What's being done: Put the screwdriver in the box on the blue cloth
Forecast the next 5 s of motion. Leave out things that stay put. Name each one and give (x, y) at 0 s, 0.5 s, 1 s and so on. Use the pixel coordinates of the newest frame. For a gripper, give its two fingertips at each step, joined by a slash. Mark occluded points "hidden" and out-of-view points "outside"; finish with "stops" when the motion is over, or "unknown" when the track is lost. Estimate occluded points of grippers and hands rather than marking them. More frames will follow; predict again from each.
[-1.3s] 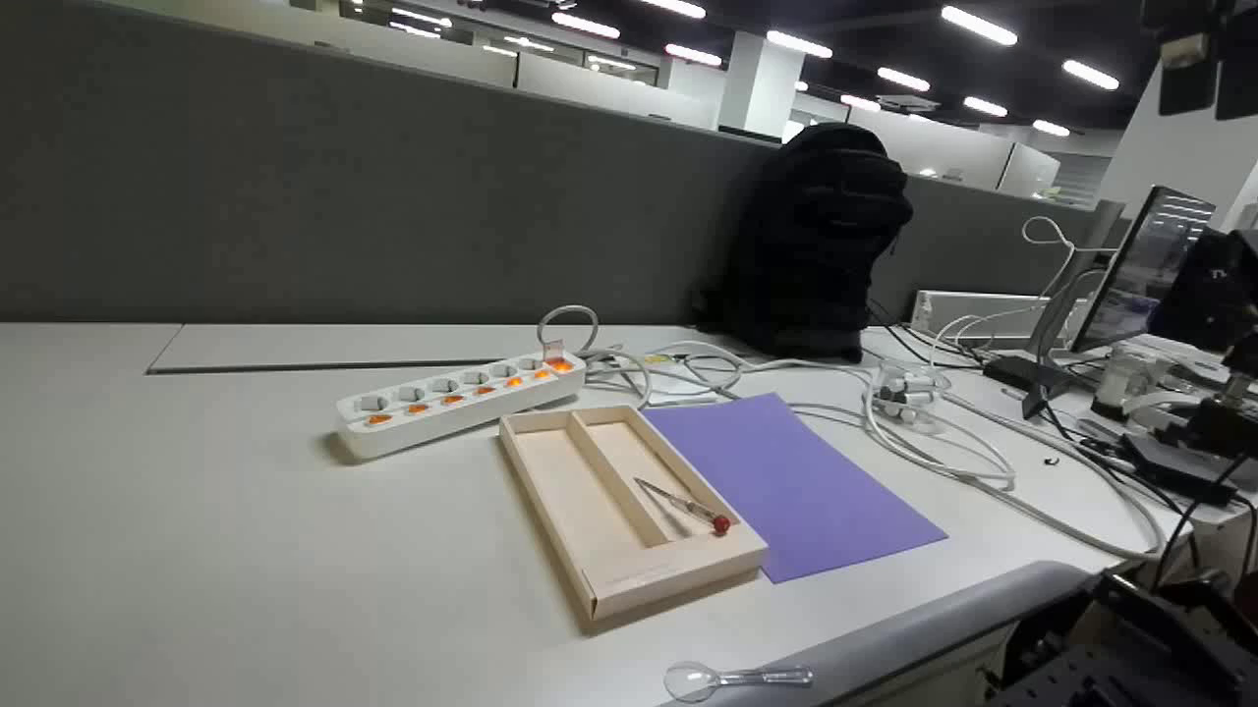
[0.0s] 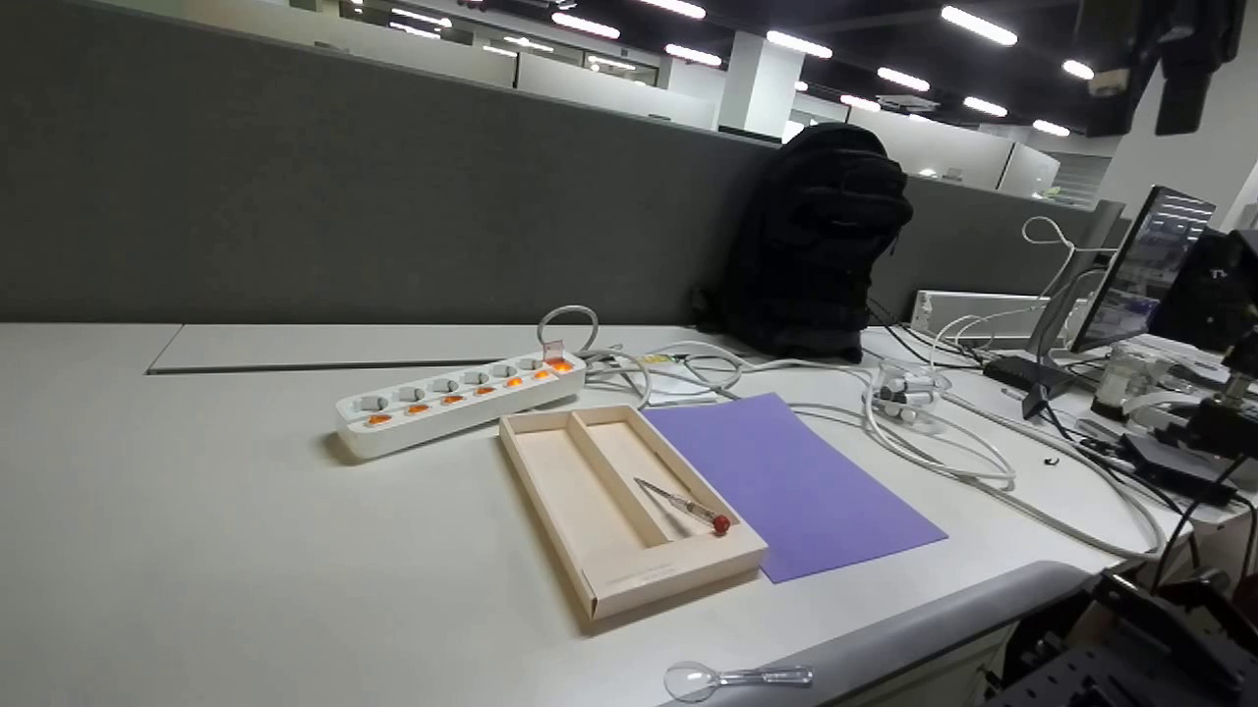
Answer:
screwdriver with red cap: (688, 505) (688, 505) (688, 505) (688, 505) (688, 505) (688, 505) (688, 505) (688, 505) (688, 505) (692, 496) (712, 452)
gripper: (1167, 130)/(1108, 132) (1038, 197)/(981, 213) (950, 264)/(903, 289) (883, 338)/(837, 359) (834, 391)/(786, 411) (824, 392)/(776, 413) (758, 426)/(710, 455) (733, 475)/(685, 508) (738, 492)/(690, 524) (724, 518)/(699, 535) (709, 512)/(698, 519)

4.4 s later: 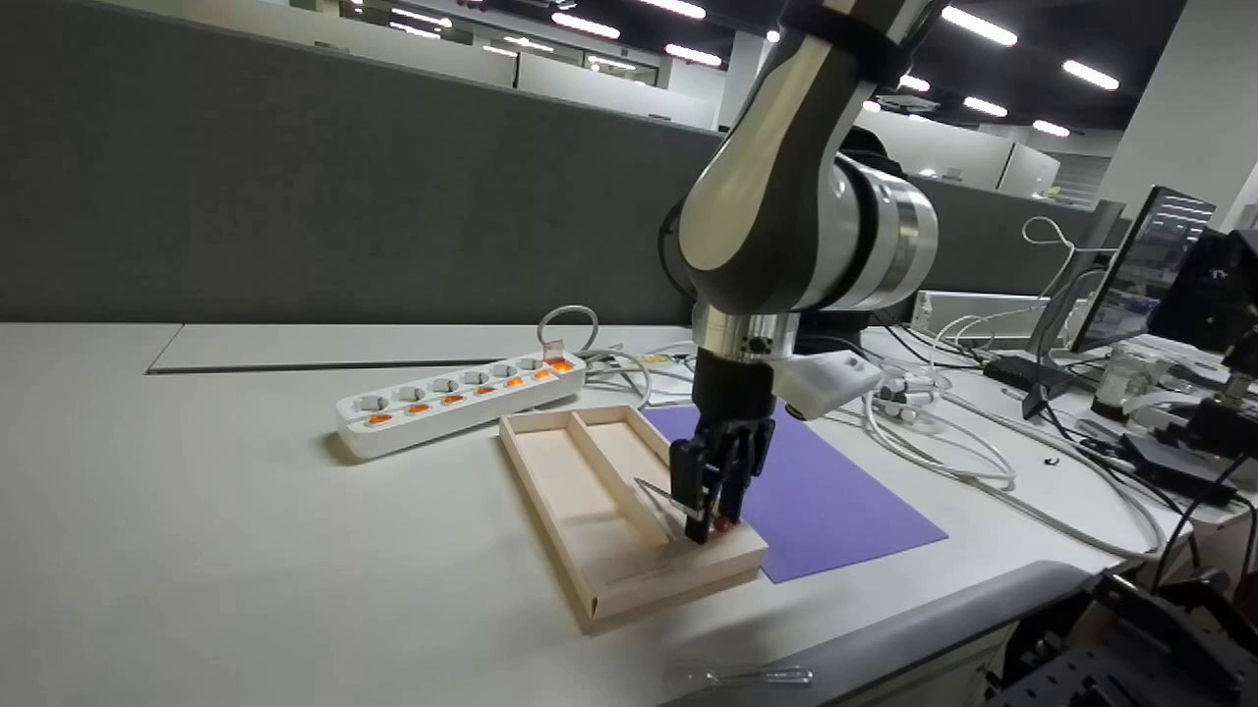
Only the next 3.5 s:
screwdriver with red cap: (688, 505) (708, 461) (727, 416) (762, 399) (788, 410) (768, 446) (755, 459) (747, 467)
gripper: (727, 515)/(698, 535) (711, 517)/(700, 525) (726, 447)/(716, 453) (802, 400)/(790, 403) (815, 426)/(801, 426) (783, 471)/(768, 470) (765, 484)/(750, 483) (775, 482)/(733, 479)

